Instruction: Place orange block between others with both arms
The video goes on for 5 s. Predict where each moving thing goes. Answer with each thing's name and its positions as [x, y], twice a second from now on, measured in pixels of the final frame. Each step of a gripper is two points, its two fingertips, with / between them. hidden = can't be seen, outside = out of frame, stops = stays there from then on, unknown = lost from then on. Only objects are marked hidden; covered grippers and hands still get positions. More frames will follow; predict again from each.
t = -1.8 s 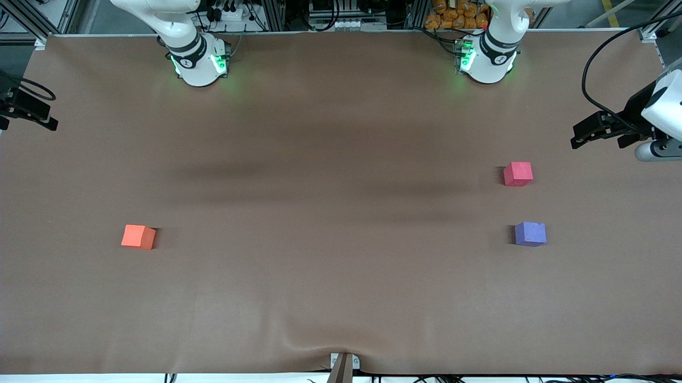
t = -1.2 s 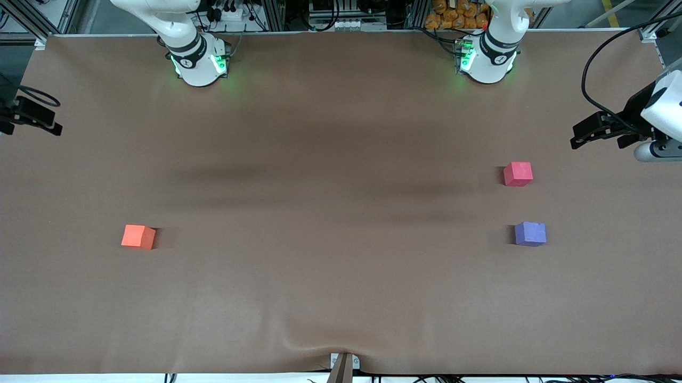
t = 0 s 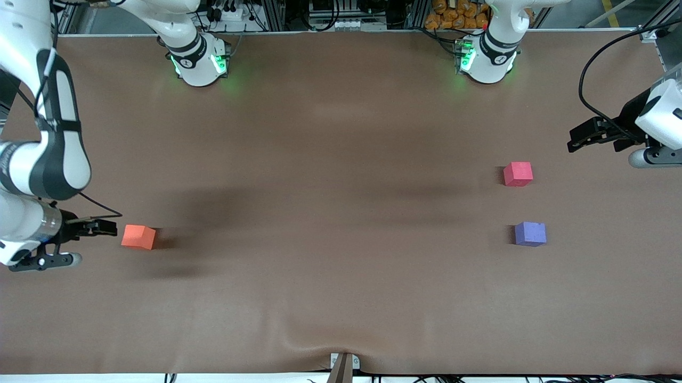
orange block: [139, 237] [139, 237] [139, 237] [139, 237] [137, 237] [158, 234] [196, 227] [234, 221] [274, 213] [315, 206] [353, 199]
robot's right gripper: [79, 236]/[114, 232] [101, 239]/[131, 238] [117, 236]/[145, 237] [123, 236]/[151, 237] [129, 236]/[148, 237] [129, 235]/[146, 236] [133, 230]/[152, 228] [218, 217]/[237, 213] [275, 206]/[293, 204] [325, 199]/[343, 197] [345, 197]/[361, 196]

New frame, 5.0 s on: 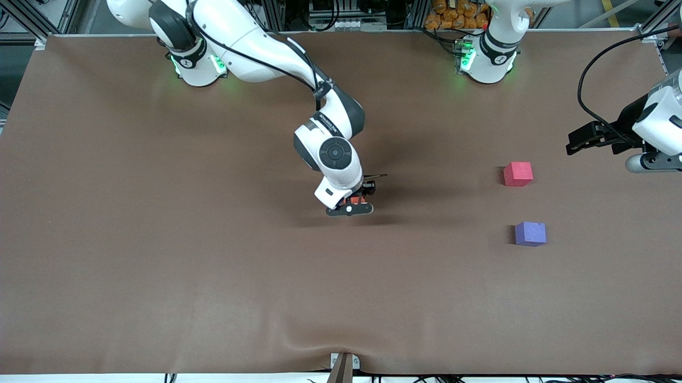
robot's left gripper: [569, 151]/[611, 150] [568, 152]/[610, 151] [567, 153]/[608, 152] [542, 171]/[582, 170] [488, 186]/[526, 185] [425, 193]/[460, 191] [383, 205]/[416, 200] [355, 199]/[386, 195] [338, 203]/[367, 199] [337, 203]/[365, 200] [333, 201]/[360, 199]
robot's right gripper: [346, 197]/[362, 195] [341, 203]/[362, 201] [317, 209]/[347, 208] [208, 229]/[242, 229] [77, 187]/[116, 186] [29, 147]/[73, 145] [18, 144]/[62, 144] [18, 141]/[61, 141] [23, 146]/[66, 145] [25, 152]/[69, 150] [26, 153]/[70, 152]

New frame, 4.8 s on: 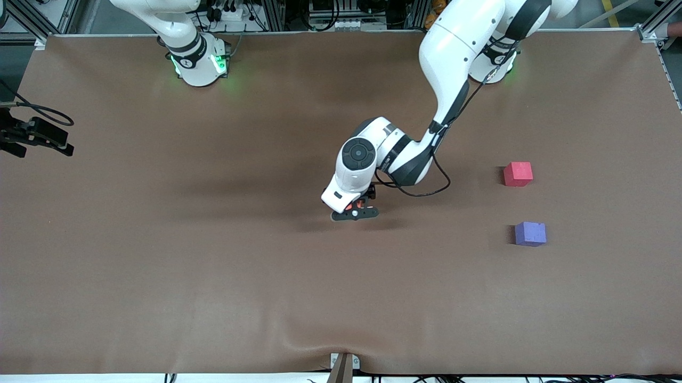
orange block: [351, 202] [351, 202] [352, 203] [371, 211] [419, 223] [475, 220] [523, 216] [540, 202] [548, 196] [541, 202] [533, 206]
robot's left gripper: [333, 202]/[361, 199] [336, 202]/[359, 200] [344, 203]/[358, 202] [364, 213]/[379, 210] [410, 222]/[426, 218] [470, 220]/[486, 216] [519, 217]/[535, 213] [520, 200]/[535, 197] [547, 192]/[563, 191] [535, 201]/[550, 201] [529, 204]/[544, 204]

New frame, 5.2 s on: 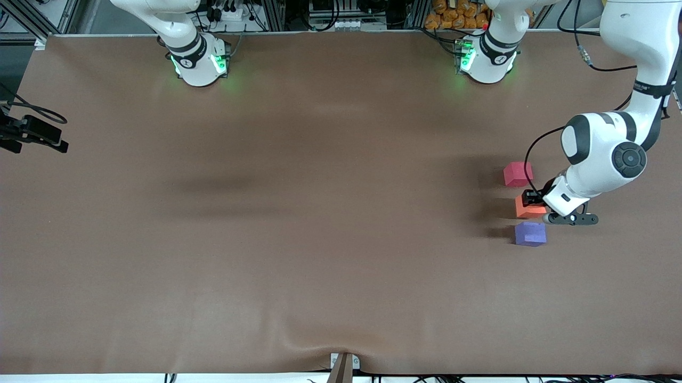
robot's left gripper: [526, 204]/[540, 205] [522, 207]/[537, 208] [520, 208]/[535, 208] [516, 208]/[543, 209] [527, 219]/[558, 219] [546, 225]/[580, 225] [553, 222]/[590, 223] [568, 201]/[611, 203] [585, 138]/[631, 138] [594, 121]/[642, 120] [596, 142]/[644, 141]

